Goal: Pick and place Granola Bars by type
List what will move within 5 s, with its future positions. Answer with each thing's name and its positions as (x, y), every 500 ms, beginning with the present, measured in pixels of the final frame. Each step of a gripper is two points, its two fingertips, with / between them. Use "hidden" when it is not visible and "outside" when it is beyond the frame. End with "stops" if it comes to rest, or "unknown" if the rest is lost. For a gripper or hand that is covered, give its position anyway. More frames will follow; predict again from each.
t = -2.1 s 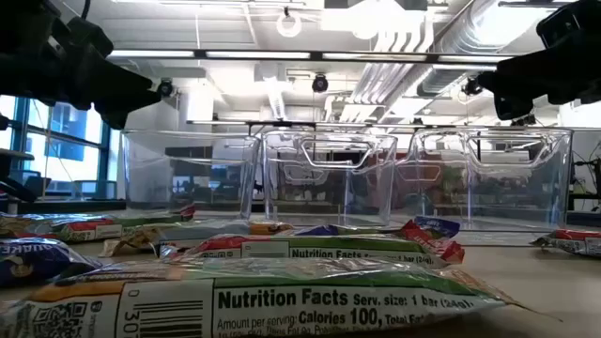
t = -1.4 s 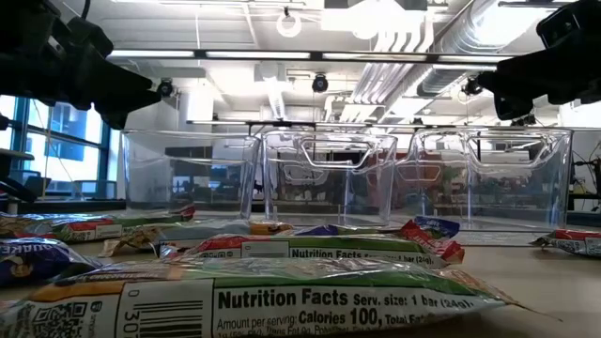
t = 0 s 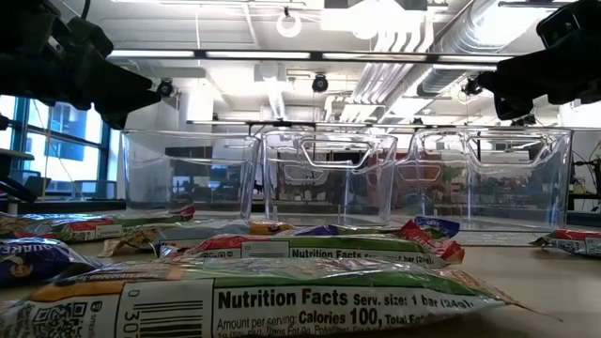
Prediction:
robot's left gripper: (160, 96)/(151, 84) (160, 96)/(151, 84) (160, 96)/(151, 84) (162, 96)/(154, 85) (165, 100)/(161, 89) stops
robot's right gripper: (497, 70)/(481, 80) (497, 70)/(481, 80) (497, 70)/(481, 80) (497, 70)/(481, 80) (474, 57)/(466, 64) outside outside outside outside outside outside

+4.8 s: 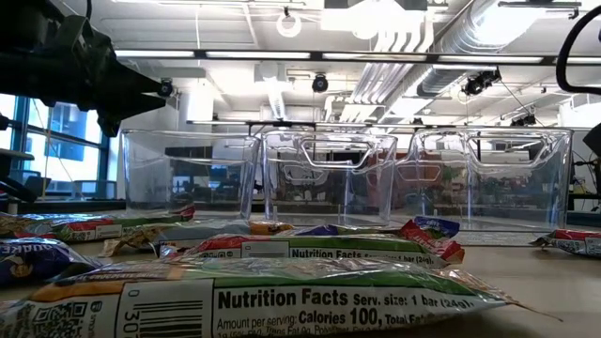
clear plastic bin: (191, 177) (191, 177) (191, 177) (191, 177) (191, 177) (191, 177) (191, 177) (191, 177) (189, 177) (182, 177) (174, 177)
clear plastic bin: (329, 179) (329, 179) (329, 179) (329, 179) (329, 179) (329, 179) (329, 179) (329, 179) (327, 179) (319, 179) (310, 179)
clear plastic bin: (481, 180) (481, 180) (481, 180) (481, 180) (481, 180) (481, 180) (481, 180) (481, 180) (477, 181) (458, 183) (440, 185)
robot's right gripper: outside outside outside outside outside outside outside outside outside (447, 66)/(447, 68) (416, 63)/(416, 63)

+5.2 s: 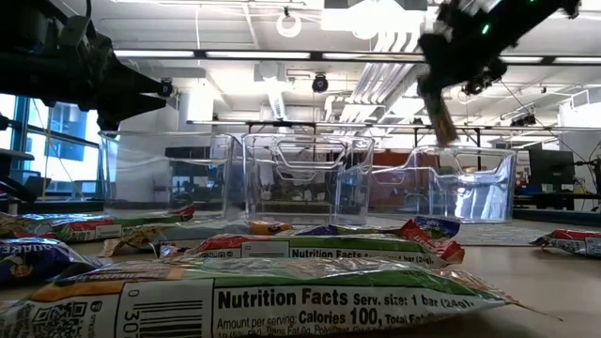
blue and orange granola bar: (438, 112) (435, 190) (435, 200) (436, 213) (435, 214) (425, 215) stops
robot's right gripper: (421, 94)/(422, 94) (404, 172)/(404, 172) (406, 176)/(410, 175) (431, 179)/(436, 179) (437, 167)/(439, 172) (395, 139)/(398, 146) (450, 28)/(443, 46) outside outside outside outside

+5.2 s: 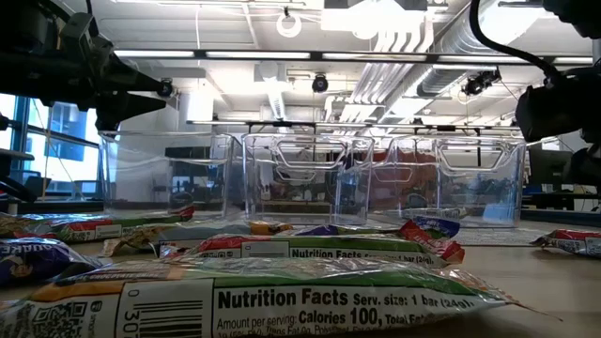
blue and orange granola bar: hidden hidden hidden hidden hidden hidden hidden hidden hidden (575, 223) (586, 228)
red and green chocolate chip granola bar: (582, 242) (582, 242) (582, 242) (582, 242) (582, 242) (582, 242) (582, 242) (582, 242) (582, 242) (560, 261) (560, 262)
robot's right gripper: outside outside (573, 180)/(573, 180) outside outside outside outside outside outside (433, 61)/(433, 61) (407, 50)/(406, 53)

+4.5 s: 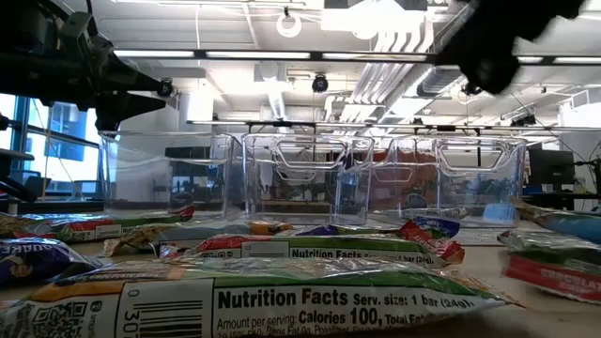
blue and orange granola bar: (575, 223) (586, 228) (592, 234) (593, 235) (593, 235) (592, 237) (576, 239) (537, 237) (519, 221) (506, 219) (498, 233)
red and green chocolate chip granola bar: (560, 261) (560, 262) (561, 262) (562, 262) (562, 262) (555, 260) (541, 257) (534, 255) stops
robot's right gripper: (433, 61)/(433, 61) (407, 50)/(406, 53) (590, 122)/(588, 148) outside outside outside (536, 250)/(557, 262) (497, 237)/(506, 244) (487, 227)/(488, 227) (467, 145)/(467, 145) (429, 100)/(429, 100)

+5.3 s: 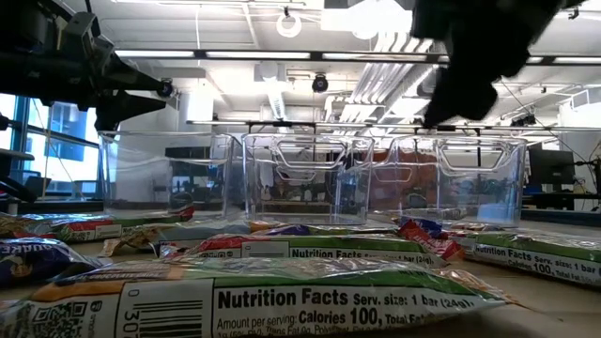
blue and orange granola bar: (498, 233) (498, 233) (498, 233) (498, 233) (465, 227) (447, 211) (444, 181) (440, 185) (436, 197) (431, 211) (430, 212)
red and green granola bar: (113, 226) (113, 226) (113, 226) (113, 226) (108, 226) (100, 225) stops
clear plastic bin: (307, 179) (307, 179) (307, 179) (307, 179) (304, 179) (298, 179) stops
robot's left gripper: (165, 103)/(164, 88) (165, 103)/(164, 88) (165, 103)/(164, 87) (166, 103)/(165, 88) (166, 104)/(165, 88) (166, 104)/(165, 88) (166, 104)/(165, 89) (166, 104)/(166, 89) (166, 102)/(165, 87) (163, 67)/(160, 50) (164, 71)/(165, 61)
robot's right gripper: (428, 119)/(426, 125) (444, 207)/(453, 219) (452, 202)/(464, 218) (474, 214)/(482, 219) (470, 237)/(477, 241) (449, 232)/(451, 237) (465, 211)/(465, 212) (428, 98)/(429, 97) (419, 171)/(420, 171) (410, 167)/(412, 166) (343, 65)/(347, 70)

